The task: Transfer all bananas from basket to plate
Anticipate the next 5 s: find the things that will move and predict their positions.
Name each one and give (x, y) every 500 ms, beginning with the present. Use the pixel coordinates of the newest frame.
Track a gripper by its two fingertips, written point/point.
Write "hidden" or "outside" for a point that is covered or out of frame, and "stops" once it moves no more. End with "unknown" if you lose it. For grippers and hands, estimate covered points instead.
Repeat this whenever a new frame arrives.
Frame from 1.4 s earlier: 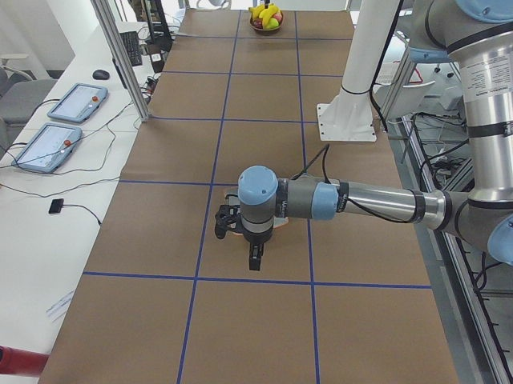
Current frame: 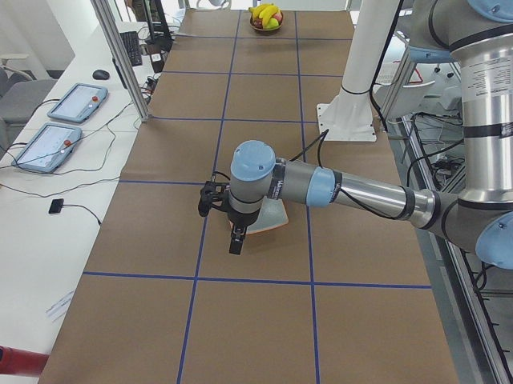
yellow banana: (266, 14) (266, 14) (266, 14) (266, 15) (265, 16) (264, 17) (261, 13) (256, 9) (243, 4) (232, 9) (228, 24)
robot's left gripper: (236, 250)/(242, 222) (229, 247)/(237, 220) (229, 246)/(236, 219) (229, 246)/(237, 218) (229, 246)/(237, 218) (230, 246)/(238, 219) (230, 246)/(238, 219) (230, 247)/(237, 219) (220, 236)/(231, 209) (211, 223)/(219, 196) (204, 197)/(215, 172)
robot's right gripper: (260, 1)/outside (264, 7)/(256, 0) (271, 12)/(261, 7) (275, 16)/(265, 13) (275, 20)/(267, 18) (269, 20)/(265, 19) (264, 16)/(259, 15) (256, 9)/(252, 6) (243, 5)/(241, 1) (225, 7)/(225, 4) (217, 26)/(218, 24)

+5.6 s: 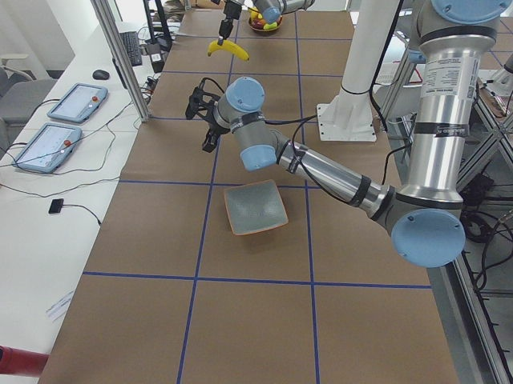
yellow banana: (228, 49) (241, 64) (243, 66) (245, 66) (246, 66) (246, 65) (247, 66) (246, 68) (244, 83) (240, 123) (241, 151)
robot's left gripper: (206, 143)/(215, 119) (222, 99)/(230, 76) (242, 82)/(251, 61) (254, 79)/(263, 58) (262, 79)/(271, 58) (266, 75)/(274, 57) (269, 70)/(273, 61) (269, 71)/(273, 63) (268, 85)/(272, 76) (260, 121)/(263, 112) (260, 169)/(263, 160)
robot's right gripper: (220, 46)/(222, 46) (229, 59)/(231, 60) (240, 64)/(241, 66) (243, 63)/(244, 66) (243, 61)/(244, 64) (243, 61)/(245, 64) (244, 59)/(245, 63) (242, 55)/(244, 61) (233, 50)/(237, 57) (228, 50)/(231, 50) (232, 41)/(232, 38)

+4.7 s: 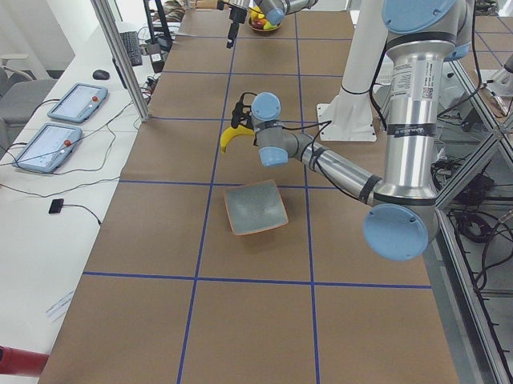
yellow banana: (238, 136) (243, 158) (247, 181) (252, 203) (252, 205) stops
robot's left gripper: (259, 137)/(261, 128) (262, 181)/(264, 172) (264, 203)/(266, 195) (264, 207)/(267, 197) (254, 197)/(262, 177) (251, 187)/(259, 165) stops
robot's right gripper: (229, 49)/(231, 47) (234, 37)/(234, 33) (241, 24)/(238, 18) (249, 16)/(244, 9) (253, 10)/(248, 3) (258, 9)/(251, 2) (257, 13)/(249, 9) (255, 13)/(247, 9) (255, 11)/(246, 6) (257, 11)/(249, 7) (262, 12)/(254, 9)

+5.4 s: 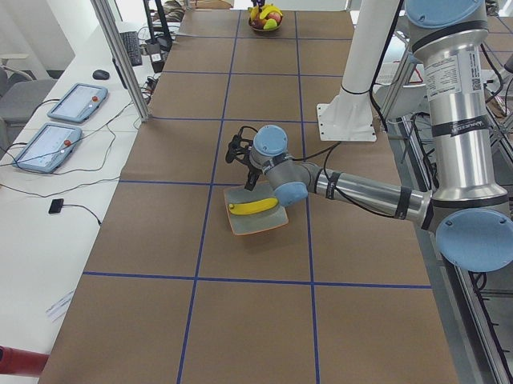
yellow banana: (255, 13) (252, 12) (243, 8) (231, 3) (224, 6) (222, 21) (224, 37) (229, 54) (238, 63) (244, 67) (245, 68)
robot's left gripper: (249, 184)/(258, 161) (249, 184)/(258, 161) (249, 184)/(258, 162) (248, 183)/(257, 161) (247, 181)/(255, 159) (240, 163)/(247, 141) (240, 125)/(248, 104) (246, 101)/(254, 79) (252, 91)/(260, 71) (257, 87)/(266, 67) (262, 84)/(270, 64)
robot's right gripper: (262, 13)/(257, 10) (259, 12)/(255, 10) (251, 5)/(247, 3) outside (225, 3)/outside (219, 18)/(220, 16) (219, 38)/(222, 38) (227, 58)/(231, 59) (240, 66)/(242, 67) (247, 67)/(249, 68) (248, 67)/(250, 68)

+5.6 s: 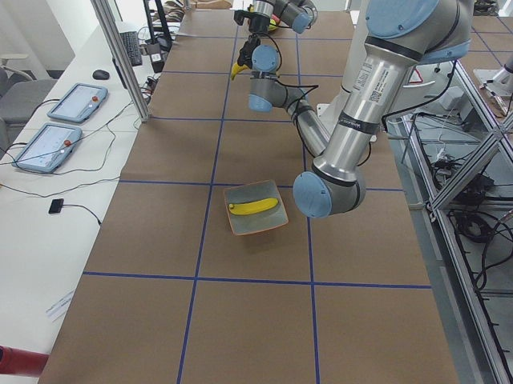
yellow banana: (247, 69) (247, 97) (247, 125) (247, 153) (250, 175) (253, 195) (255, 200) stops
robot's left gripper: (266, 75)/(270, 67) (266, 77)/(270, 69) (265, 109)/(268, 101) (266, 153)/(268, 144) (267, 189)/(269, 181) (262, 198)/(265, 188) (258, 190)/(265, 172) (257, 176)/(264, 157) (256, 174)/(264, 155) stops
robot's right gripper: (248, 66)/(250, 68) (246, 57)/(249, 62) (236, 58)/(240, 60) (230, 56)/(233, 52) (230, 43)/(230, 37) (235, 27)/(232, 20) (241, 10)/(236, 3) (254, 4)/outside (265, 11)/(258, 8) (269, 13)/(262, 10) (269, 12)/(263, 9)

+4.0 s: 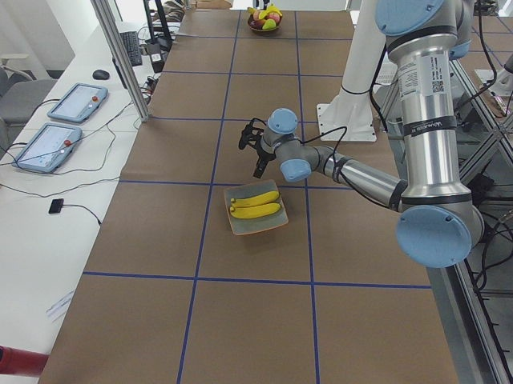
yellow banana: (269, 11) (267, 12) (265, 13) hidden hidden hidden hidden (220, 2) (216, 18) (217, 33) (224, 42)
robot's left gripper: (256, 174)/(264, 155) (256, 172)/(264, 153) (256, 172)/(263, 153) (256, 170)/(264, 151) (257, 164)/(265, 145) (255, 153)/(263, 132) (249, 128)/(253, 107) (245, 106)/(247, 84) (248, 81)/(248, 59) (253, 65)/(253, 42) (258, 63)/(258, 40)
robot's right gripper: (265, 11)/(258, 8) (269, 13)/(262, 10) (269, 12)/(263, 9) (271, 14)/(266, 12) (266, 12)/(264, 11) (256, 2)/(254, 0) outside (226, 4)/(227, 2) (216, 21)/(217, 20) (221, 42)/(223, 42) (231, 47)/(233, 48)

